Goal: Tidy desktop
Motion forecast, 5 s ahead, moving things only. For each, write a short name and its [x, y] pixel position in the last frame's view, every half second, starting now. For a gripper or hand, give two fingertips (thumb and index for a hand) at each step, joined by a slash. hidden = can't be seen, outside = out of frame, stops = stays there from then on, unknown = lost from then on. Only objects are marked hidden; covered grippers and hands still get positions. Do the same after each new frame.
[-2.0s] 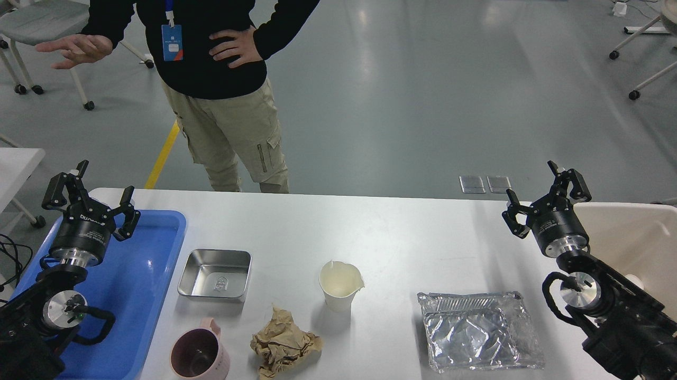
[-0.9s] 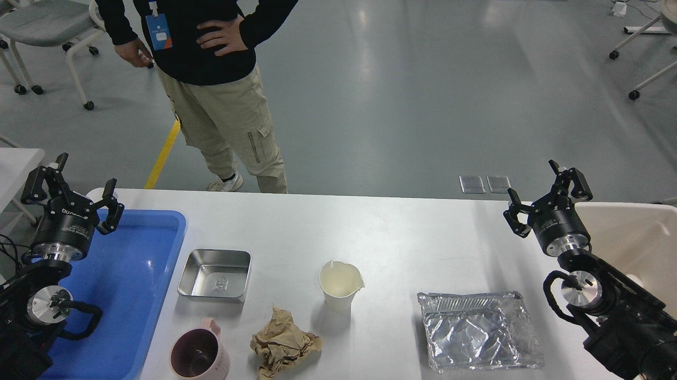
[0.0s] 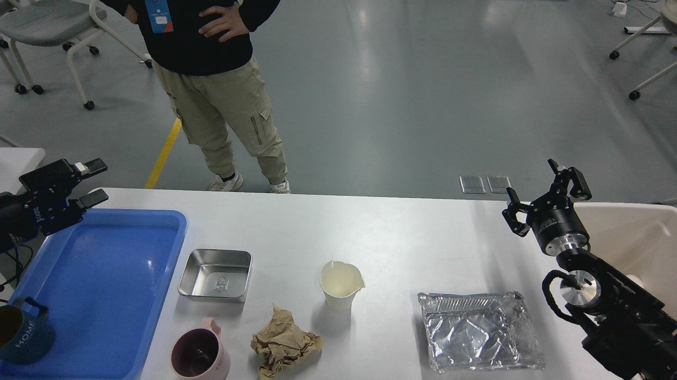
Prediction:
hand on the left: [135, 14]/[136, 23] [141, 14]/[141, 23] [142, 14]/[143, 23] stops
hand on the right: [237, 4]/[199, 14] [243, 7]/[205, 17] stops
robot's left gripper: [113, 164]/[109, 188] [159, 221]/[137, 218] [159, 272]/[140, 251] [144, 313]/[131, 279] [120, 319]/[106, 282] [111, 321]/[96, 284] [138, 322]/[126, 285] [176, 352]/[169, 313] [186, 353]/[178, 318] [190, 363]/[183, 336] [193, 361]/[192, 355]

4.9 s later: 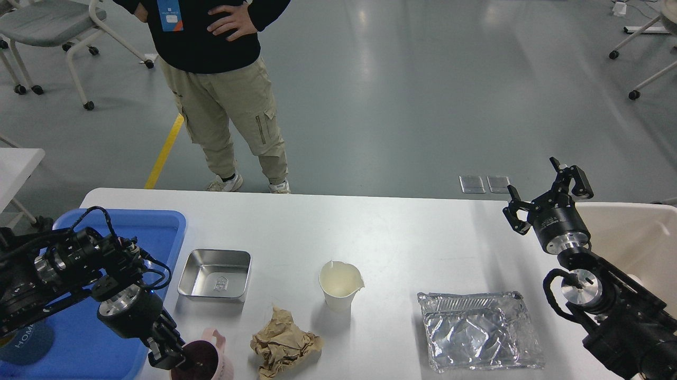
pink HOME mug: [199, 361] [194, 363] [185, 359] [154, 325] [124, 294] [90, 286] [52, 314] [38, 319] [56, 332] [80, 332] [86, 332]
robot's left gripper: [195, 363]/[192, 354] [189, 352]/[189, 351] [184, 345]/[184, 345] [149, 280]/[149, 280] [116, 231]/[115, 231] [76, 267]/[76, 266] [27, 297]/[26, 296] [18, 302]/[17, 300] [46, 317]/[45, 316] [70, 319]/[63, 313] [74, 322]/[52, 302]

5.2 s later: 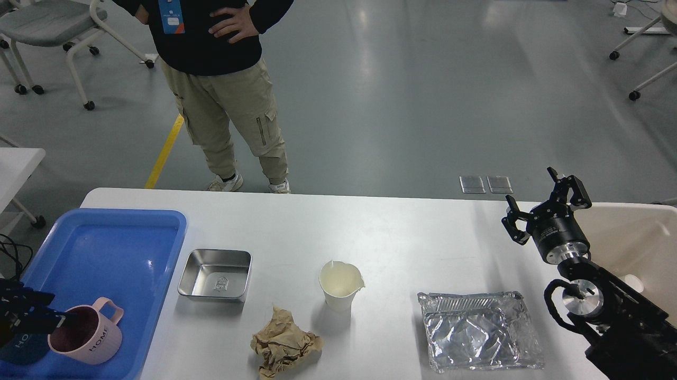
robot's left gripper: [80, 312]/[56, 294] [102, 258]/[78, 257] [105, 200]/[95, 217] [66, 191]/[67, 221] [57, 196]/[64, 228] [65, 208]/[68, 240] [94, 245]/[83, 272] [37, 276]/[13, 306] outside outside [17, 255]/outside

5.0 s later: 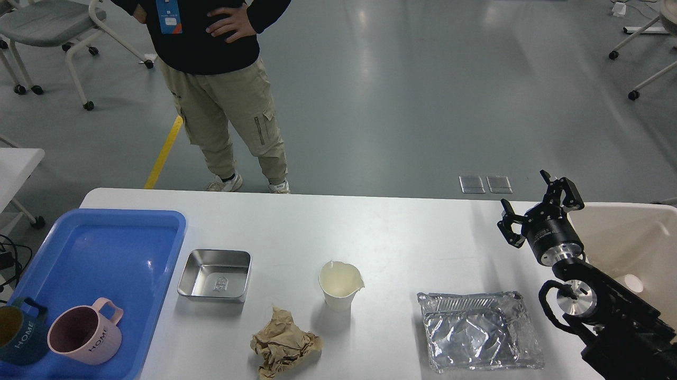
robot's left gripper: [14, 256]/outside [68, 262]/[32, 241] [136, 246]/[105, 228] [187, 250]/[157, 241] [170, 270]/[138, 268] [188, 263]/[157, 263] [209, 270]/[184, 269] [197, 264]/[177, 263] [182, 263]/[161, 263] [192, 270]/[172, 269] [195, 270]/[188, 269]
robot's right gripper: [540, 169]/[504, 195] [538, 171]/[503, 197] [537, 172]/[502, 199] [536, 175]/[501, 201] [537, 175]/[502, 201] [537, 175]/[502, 201] [540, 175]/[505, 201] [542, 175]/[507, 201] [544, 175]/[509, 202] [546, 178]/[510, 204] [546, 181]/[511, 207]

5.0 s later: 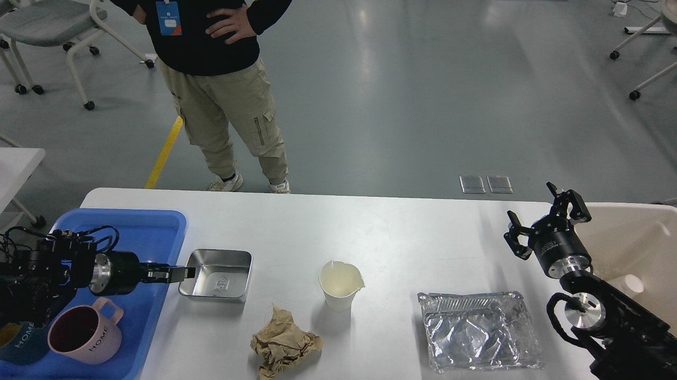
small steel tray: [216, 275] [218, 277] [218, 284] [220, 287] [201, 283] [120, 255] [56, 215] [58, 219] [80, 228] [111, 245] [126, 262]
robot's left gripper: [195, 270]/[187, 269] [195, 275]/[191, 275] [196, 277]/[195, 277] [199, 281]/[198, 281] [182, 272]/[181, 272] [92, 248]/[91, 248] [23, 212]/[21, 213] [25, 224]/[23, 225] [45, 229]/[43, 229] [83, 247]/[80, 247] [100, 263]/[97, 262]

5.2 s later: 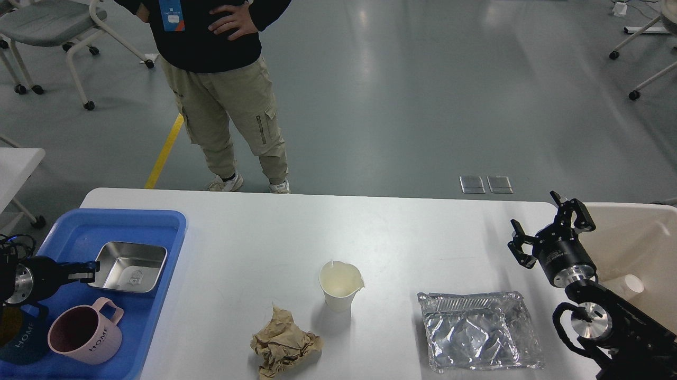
small steel tray: [128, 267] [134, 270] [141, 272] stops
hand on the left: [148, 13]/[148, 22] [148, 19]/[144, 27] [147, 25]/[139, 33] outside [146, 20]/[145, 33] [144, 14]/[145, 23] [144, 15]/[145, 24] [144, 15]/[145, 24] [144, 15]/[145, 24] [92, 18]/[92, 34] [0, 23]/[0, 50]
robot's left gripper: [101, 262]/[92, 261] [119, 262]/[99, 262] [135, 246]/[118, 250] [115, 255]/[100, 260] [100, 191]/[93, 203] [71, 125]/[84, 150] [78, 141]/[101, 165] [82, 154]/[105, 180] [81, 156]/[104, 183] [72, 159]/[94, 186] [79, 159]/[100, 186]
robot's right gripper: [549, 189]/[514, 215] [549, 189]/[514, 215] [552, 190]/[517, 216] [551, 188]/[516, 214] [551, 190]/[516, 215] [549, 189]/[515, 215] [548, 187]/[513, 213] [551, 186]/[516, 212] [576, 168]/[538, 194] [612, 129]/[568, 163] [662, 134]/[633, 181]

